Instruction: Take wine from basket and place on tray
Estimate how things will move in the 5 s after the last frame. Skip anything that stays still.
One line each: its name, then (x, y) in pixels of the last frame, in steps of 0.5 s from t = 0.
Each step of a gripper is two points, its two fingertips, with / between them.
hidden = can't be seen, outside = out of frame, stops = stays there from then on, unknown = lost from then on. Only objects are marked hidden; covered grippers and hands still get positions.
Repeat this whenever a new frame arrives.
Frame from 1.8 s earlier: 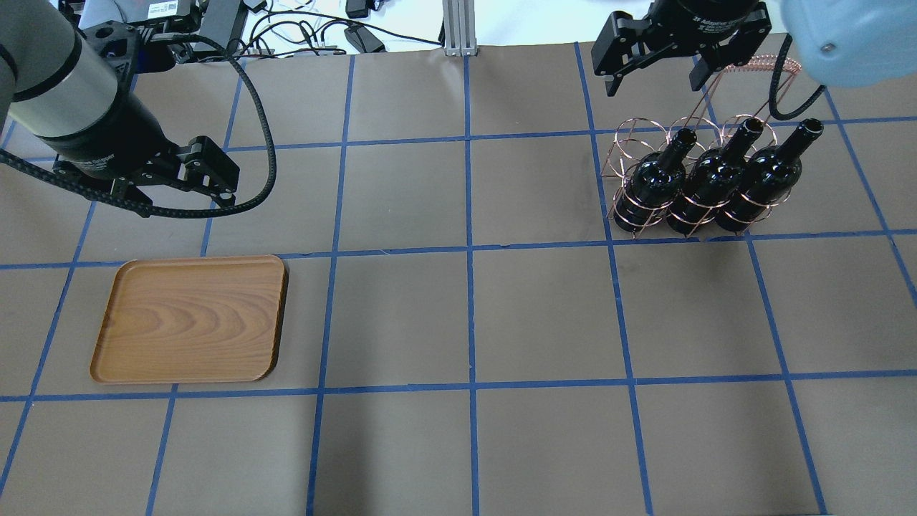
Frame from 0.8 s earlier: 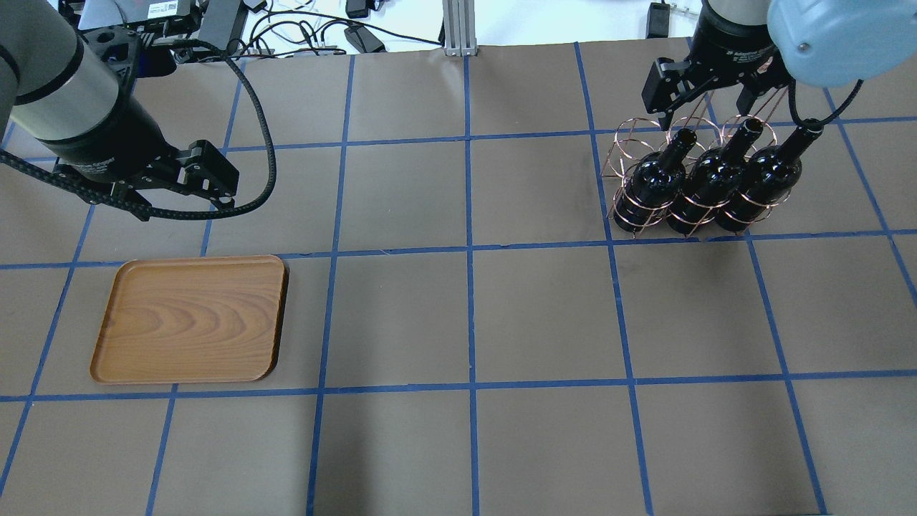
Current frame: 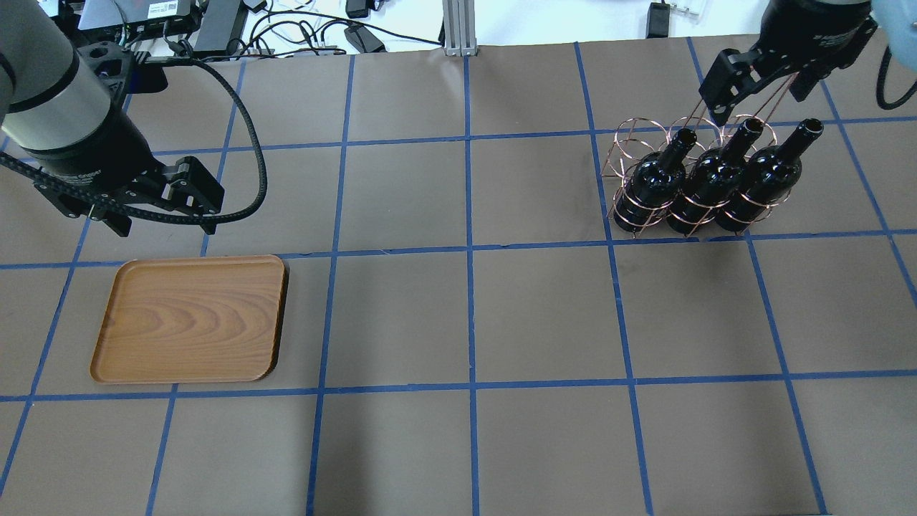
dark wine bottle: (712, 181) (712, 181) (712, 181) (712, 181) (712, 181) (712, 181) (717, 177) (731, 163) (752, 150) (612, 186) (477, 224)
robot's left gripper: (135, 227)/(214, 225) (150, 212)/(226, 209) (155, 204)/(230, 201) (155, 204)/(230, 201) (155, 204)/(230, 201) (155, 205)/(230, 202) (155, 206)/(230, 203) (152, 205)/(228, 203) (145, 201)/(221, 199) (134, 195)/(212, 191) (98, 191)/(176, 186)
robot's right gripper: (718, 119)/(792, 96) (744, 136)/(814, 121) (736, 134)/(798, 121) (725, 125)/(785, 114) (717, 142)/(769, 133) (719, 146)/(760, 139) (736, 149)/(760, 144) (743, 137)/(766, 132) (806, 89)/(836, 82) (647, 135)/(680, 134) (430, 197)/(455, 198)

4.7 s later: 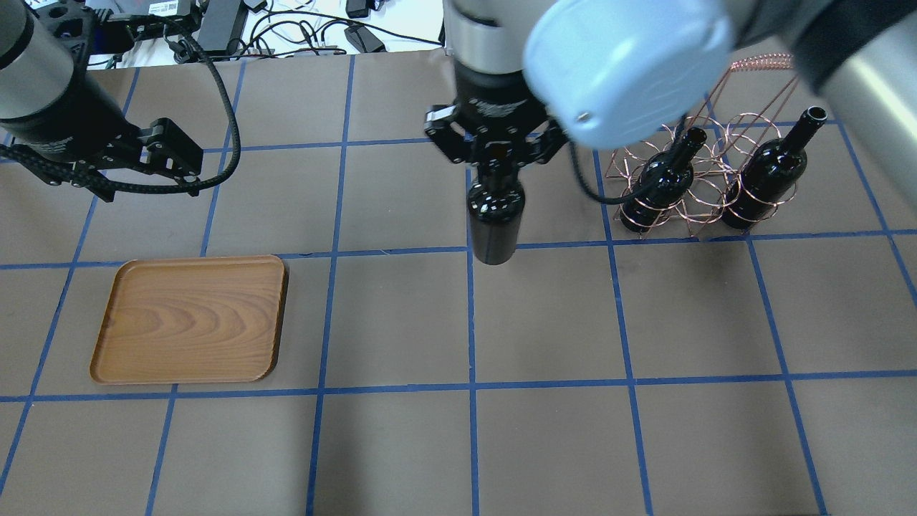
dark wine bottle: (496, 215) (460, 233) (426, 251) stops
robot's left gripper: (120, 192)/(198, 187) (83, 194)/(161, 189) (82, 201)/(159, 196) (87, 206)/(163, 200) (96, 205)/(172, 198) (144, 199)/(217, 191) (238, 192)/(311, 186) (329, 192)/(398, 187) (377, 198)/(442, 194) (396, 207)/(452, 205) (408, 218)/(447, 217)
robot's right gripper: (496, 174)/(525, 174) (410, 210)/(434, 211) (409, 225)/(432, 227) (411, 231)/(433, 233) (401, 227)/(443, 231) (411, 170)/(478, 172) (526, 109)/(597, 99) (553, 106)/(625, 92) (554, 106)/(626, 92) (580, 104)/(654, 88) (615, 102)/(694, 89)

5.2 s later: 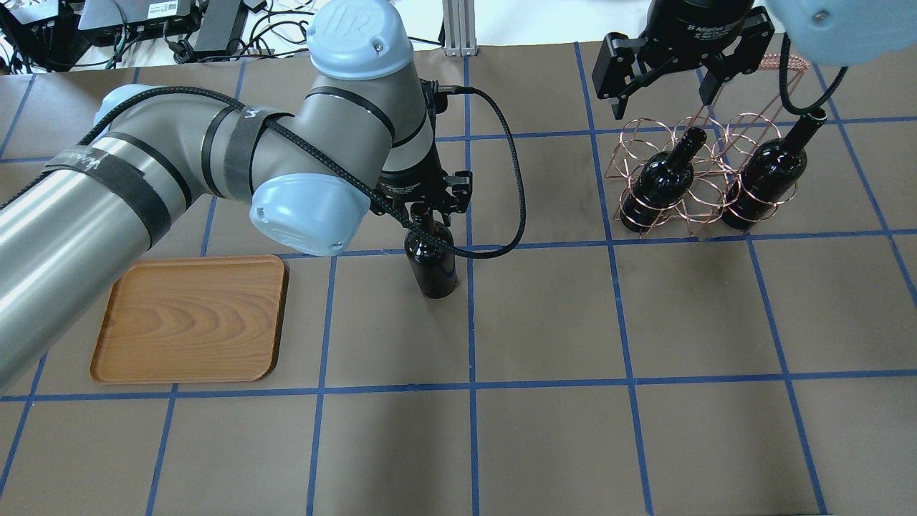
dark wine bottle: (431, 254) (431, 254) (430, 255) (369, 231) (269, 210) (179, 223) (154, 254) (146, 278) (149, 289) (150, 301) (150, 300)
robot's left gripper: (408, 220)/(447, 219) (417, 223)/(448, 223) (416, 223)/(438, 224) (355, 193)/(379, 195) (235, 164)/(259, 166) (124, 173)/(148, 175) (108, 208)/(130, 209) (97, 232)/(119, 232) (101, 241)/(122, 240) (90, 240)/(131, 239) (59, 223)/(126, 217)
robot's right gripper: (621, 111)/(702, 98) (618, 110)/(700, 103) (617, 111)/(698, 104) (615, 112)/(691, 104) (621, 116)/(697, 105) (610, 114)/(686, 106) (621, 141)/(701, 130) (623, 149)/(703, 139) (625, 155)/(705, 145) (619, 153)/(696, 143) (643, 141)/(728, 128)

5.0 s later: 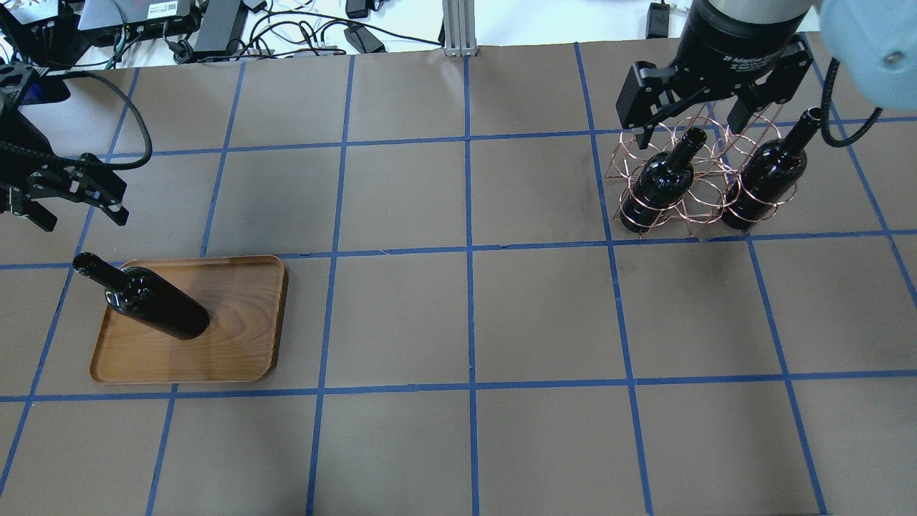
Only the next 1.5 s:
robot's left gripper: (59, 221)/(126, 215) (101, 185)/(176, 178) (129, 179)/(206, 174) (154, 178)/(229, 181)

